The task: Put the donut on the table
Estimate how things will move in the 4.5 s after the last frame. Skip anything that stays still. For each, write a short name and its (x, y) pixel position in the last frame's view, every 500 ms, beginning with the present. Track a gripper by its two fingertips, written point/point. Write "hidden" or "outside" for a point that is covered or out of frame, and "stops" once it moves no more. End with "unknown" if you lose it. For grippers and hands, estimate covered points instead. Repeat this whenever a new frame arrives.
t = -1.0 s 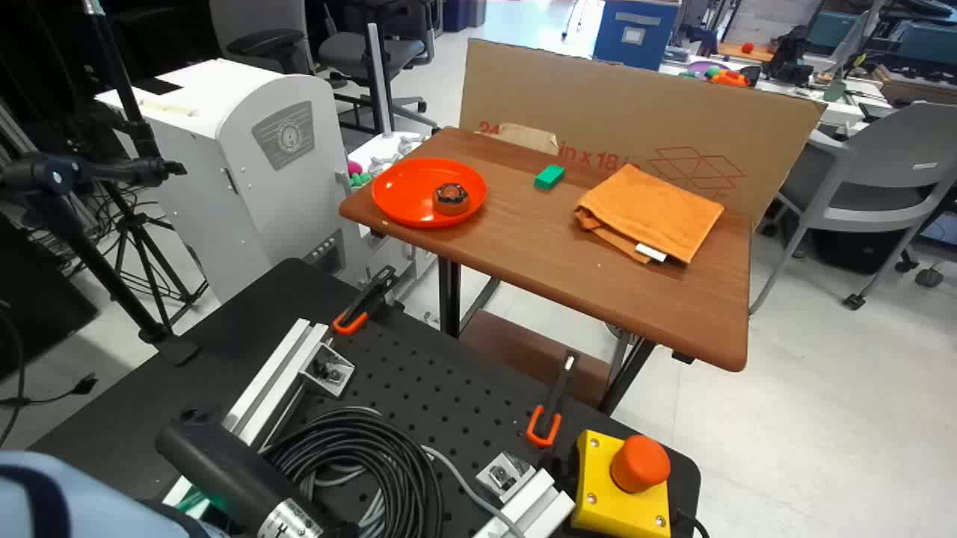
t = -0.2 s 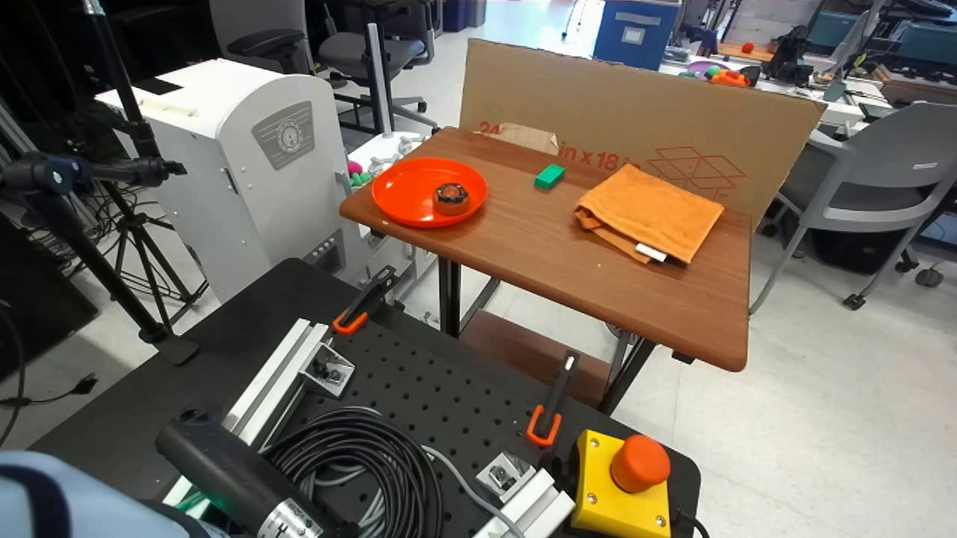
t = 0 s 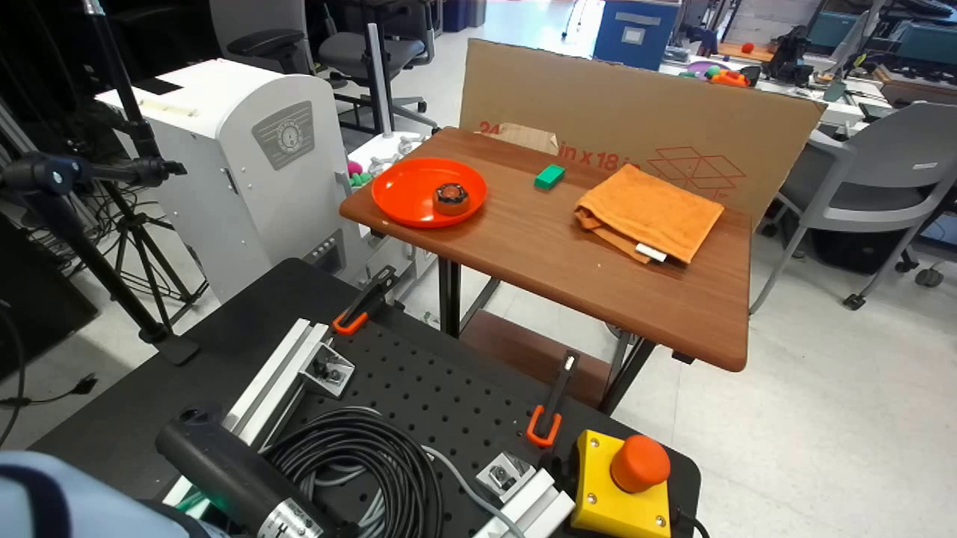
chocolate-topped toy donut: (450, 199) (450, 199) (450, 199) (450, 199) (450, 199) (451, 199) (452, 199) (465, 170) (479, 141) (490, 118)
gripper: outside outside (508, 15)/(443, 8) (477, 111)/(425, 101) (475, 165)/(428, 156) (476, 188)/(431, 181) (469, 203)/(438, 199) (464, 185)/(433, 182) (477, 110)/(447, 107) (510, 131)/(483, 127)

